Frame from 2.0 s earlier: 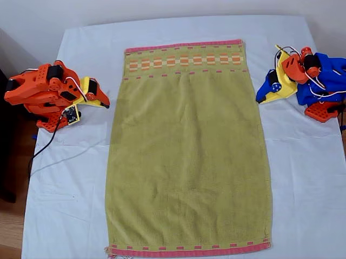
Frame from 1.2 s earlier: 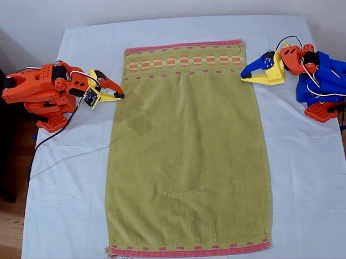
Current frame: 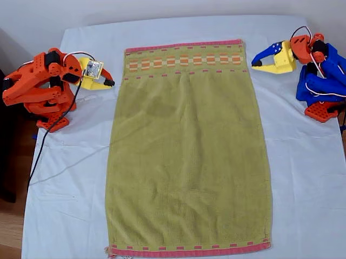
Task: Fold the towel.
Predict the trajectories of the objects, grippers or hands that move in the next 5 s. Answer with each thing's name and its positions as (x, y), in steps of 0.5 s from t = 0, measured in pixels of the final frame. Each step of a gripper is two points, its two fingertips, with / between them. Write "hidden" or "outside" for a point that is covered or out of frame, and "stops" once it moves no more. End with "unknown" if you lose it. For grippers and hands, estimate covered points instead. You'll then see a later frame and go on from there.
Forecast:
left gripper: (112, 87)/(114, 84) (116, 77)/(122, 70) (124, 64)/(128, 53) (130, 53)/(131, 37) (123, 60)/(126, 41) (129, 64)/(133, 44) (132, 61)/(135, 45) (133, 61)/(136, 47) (134, 60)/(136, 48) (133, 56)/(135, 51) (133, 58)/(134, 53)
right gripper: (252, 67)/(252, 64) (252, 45)/(250, 33) (244, 44)/(240, 24) (238, 41)/(234, 14) (230, 44)/(227, 18) (229, 47)/(224, 23) (227, 52)/(221, 29) (227, 57)/(220, 36) (226, 61)/(219, 42) (228, 62)/(220, 42) (240, 43)/(237, 25)

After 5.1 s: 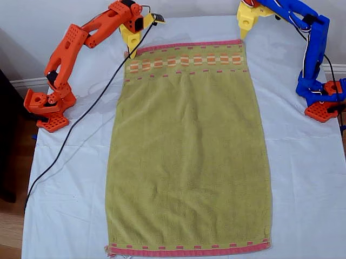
green towel with pink trim: (188, 151) (188, 151) (188, 151) (188, 151) (188, 151) (188, 151) (188, 151) (189, 150) (187, 148) (188, 155) (188, 173)
left gripper: (132, 58)/(134, 54) (132, 58)/(134, 54) (132, 58)/(134, 54) (132, 58)/(134, 54) (133, 58)/(134, 54) (133, 59)/(134, 54) (134, 59)/(136, 55) (133, 58)/(134, 54) (117, 51)/(119, 48) (115, 72)/(118, 68) (109, 112)/(113, 108)
right gripper: (243, 39)/(240, 22) (237, 49)/(234, 30) (230, 50)/(228, 32) (232, 52)/(230, 34) (235, 53)/(234, 38) (236, 50)/(235, 42) (234, 45)/(232, 41) (230, 38)/(228, 34) (236, 41)/(234, 36) (236, 62)/(235, 56) (248, 94)/(246, 88)

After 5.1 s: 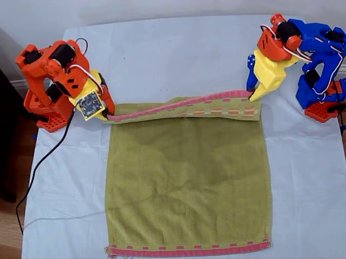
green towel with pink trim: (188, 176) (188, 182) (188, 186) (189, 188) (189, 189) (188, 192) (187, 194) (183, 197) (176, 200) stops
left gripper: (108, 120)/(111, 116) (101, 144)/(105, 140) (101, 173)/(105, 170) (106, 197)/(110, 194) (108, 213)/(113, 211) (110, 226)/(115, 223) (111, 237)/(116, 234) (107, 244)/(113, 240) (97, 249)/(106, 246) (97, 239)/(117, 236) (101, 226)/(121, 220)
right gripper: (250, 101)/(249, 94) (253, 125)/(252, 119) (252, 150)/(252, 144) (254, 172)/(253, 165) (257, 197)/(257, 191) (258, 210)/(257, 204) (257, 220)/(257, 213) (257, 227)/(255, 216) (265, 228)/(258, 204) (262, 220)/(256, 196) (253, 194)/(247, 171)

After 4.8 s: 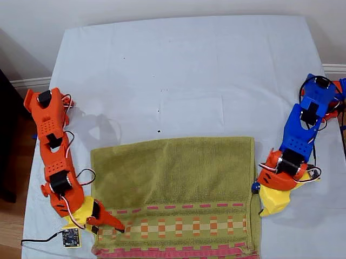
left gripper: (97, 234)/(124, 231) (105, 215)/(121, 206) (109, 192)/(133, 175) (100, 169)/(110, 149) (101, 172)/(108, 147) (101, 172)/(106, 147) (101, 172)/(105, 147) (102, 172)/(105, 147) (103, 171)/(105, 147) (102, 170)/(104, 150) (102, 169)/(103, 154)
right gripper: (260, 216)/(254, 192) (248, 173)/(243, 149) (256, 151)/(252, 123) (258, 149)/(254, 124) (257, 150)/(254, 126) (250, 155)/(246, 129) (246, 155)/(243, 130) (241, 159)/(238, 133) (240, 159)/(238, 137) (244, 156)/(242, 139) (244, 156)/(241, 143)

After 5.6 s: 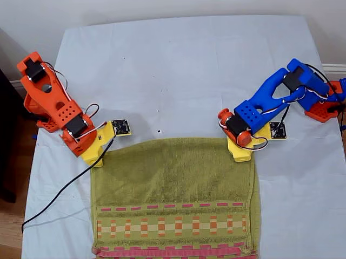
green towel with pink trim: (176, 200) (176, 194) (178, 176) (175, 161) (172, 160) (170, 169) (171, 180) (172, 183) stops
left gripper: (101, 166)/(102, 159) (103, 155)/(104, 150) (104, 135)/(106, 130) (100, 119)/(102, 113) (92, 121)/(95, 115) (87, 138)/(90, 133) (89, 163)/(93, 157) (92, 181)/(99, 174) (97, 192)/(115, 178) (105, 193)/(131, 174) (109, 182)/(129, 168)
right gripper: (243, 155)/(241, 148) (244, 147)/(243, 142) (249, 126)/(248, 121) (250, 112)/(249, 106) (250, 117)/(249, 109) (250, 134)/(250, 127) (250, 163)/(249, 156) (245, 188)/(242, 173) (242, 198)/(236, 172) (257, 177)/(252, 152) (259, 140)/(256, 124)

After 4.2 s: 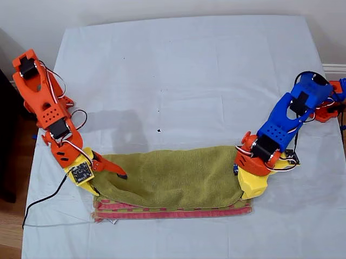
left gripper: (98, 195)/(126, 178) (109, 192)/(135, 172) (109, 176)/(125, 165) (109, 163)/(116, 158) (109, 156)/(113, 153) (112, 156)/(116, 153) (114, 160)/(118, 156) (112, 162)/(116, 158) (110, 163)/(115, 160) (101, 162)/(105, 159) (75, 168)/(78, 167)
right gripper: (242, 199)/(236, 173) (268, 163)/(263, 138) (253, 125)/(251, 114) (238, 88)/(236, 84) (233, 79)/(231, 75) (239, 95)/(238, 91) (243, 92)/(242, 89) (252, 101)/(250, 97) (261, 110)/(258, 107) stops

